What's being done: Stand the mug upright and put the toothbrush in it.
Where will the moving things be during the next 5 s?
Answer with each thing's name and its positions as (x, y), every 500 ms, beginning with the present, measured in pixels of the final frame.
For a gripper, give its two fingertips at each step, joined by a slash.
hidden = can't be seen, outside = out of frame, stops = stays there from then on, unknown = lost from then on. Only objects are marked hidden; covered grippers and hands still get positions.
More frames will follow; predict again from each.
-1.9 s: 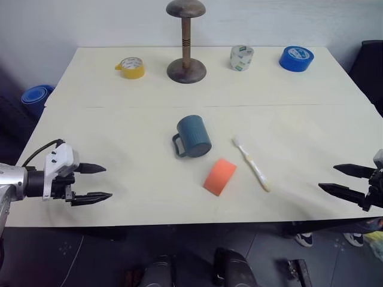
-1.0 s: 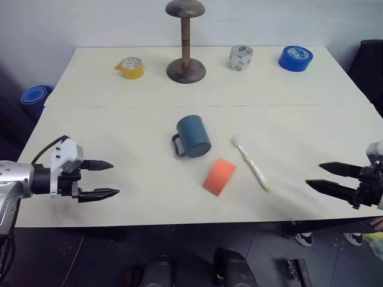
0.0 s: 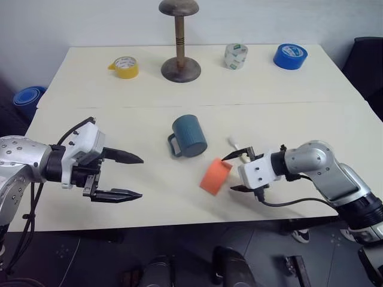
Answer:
orange half-round block: (216, 176) (216, 179) (259, 167) (345, 177) (341, 157) (263, 167) (201, 175) (206, 173) stops
left gripper: (144, 162)/(142, 196) (145, 159)/(144, 193) (152, 156)/(150, 189) (162, 147)/(161, 181) (152, 132)/(158, 161) (139, 127)/(153, 144) (126, 128)/(140, 146) (119, 148)/(120, 180) (121, 149)/(122, 183) (121, 146)/(121, 181) (120, 143)/(121, 177)
right gripper: (221, 160)/(230, 188) (221, 166)/(226, 184) (270, 156)/(269, 172) (360, 172)/(350, 187) (369, 148)/(350, 172) (335, 140)/(318, 164) (290, 136)/(276, 162) (226, 159)/(223, 190) (217, 160)/(218, 190) (209, 159)/(211, 190) (202, 162)/(206, 182)

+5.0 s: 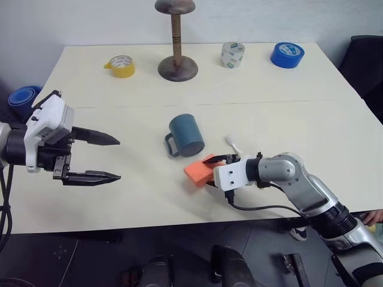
orange half-round block: (204, 171) (278, 145) (358, 168) (352, 171) (356, 179) (360, 184) stops
teal mug: (186, 136) (190, 136) (187, 136) (186, 136) (191, 135) (196, 135) (198, 134) (199, 134) (197, 135) (199, 141) (201, 144)
white and yellow toothbrush: (245, 161) (249, 163) (247, 162) (245, 162) (251, 163) (254, 164) stops
left gripper: (120, 143)/(121, 177) (135, 143)/(135, 176) (166, 138)/(161, 173) (161, 138)/(160, 170) (158, 135)/(165, 149) (168, 133)/(175, 138) (178, 132)/(183, 140) (184, 131)/(186, 140) (183, 134)/(183, 139) (186, 136)/(186, 141) (187, 134)/(188, 141)
right gripper: (202, 162)/(206, 182) (281, 138)/(274, 157) (360, 170)/(350, 179) (371, 141)/(350, 161) (310, 131)/(297, 158) (259, 133)/(253, 161) (259, 129)/(249, 157) (259, 127)/(246, 155) (262, 126)/(248, 153) (267, 129)/(252, 155) (269, 134)/(255, 158)

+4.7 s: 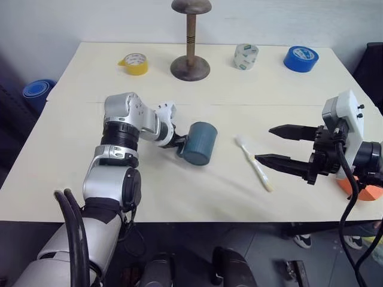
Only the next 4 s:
orange half-round block: (360, 184) (362, 185) (365, 186) (365, 186) (358, 179) (358, 178) (357, 178) (354, 175) (349, 173)
teal mug: (199, 143) (203, 145) (208, 146) (211, 146) (207, 145) (206, 145) (205, 145) (201, 145) (198, 145)
white and yellow toothbrush: (254, 164) (256, 164) (257, 165) (258, 165) (253, 164) (252, 163) (249, 148) (231, 89) (192, 108)
left gripper: (187, 136)/(186, 142) (187, 133)/(190, 139) (187, 129)/(195, 136) (182, 124)/(193, 133) (154, 109)/(160, 127) (165, 135)/(160, 160) (163, 129)/(160, 153) (157, 118)/(157, 141) (153, 114)/(154, 136)
right gripper: (268, 131)/(254, 157) (269, 135)/(255, 159) (270, 140)/(255, 162) (269, 144)/(253, 164) (262, 149)/(242, 161) (254, 152)/(243, 158) (247, 142)/(240, 144) (233, 86)/(224, 88) (194, 100)/(186, 103)

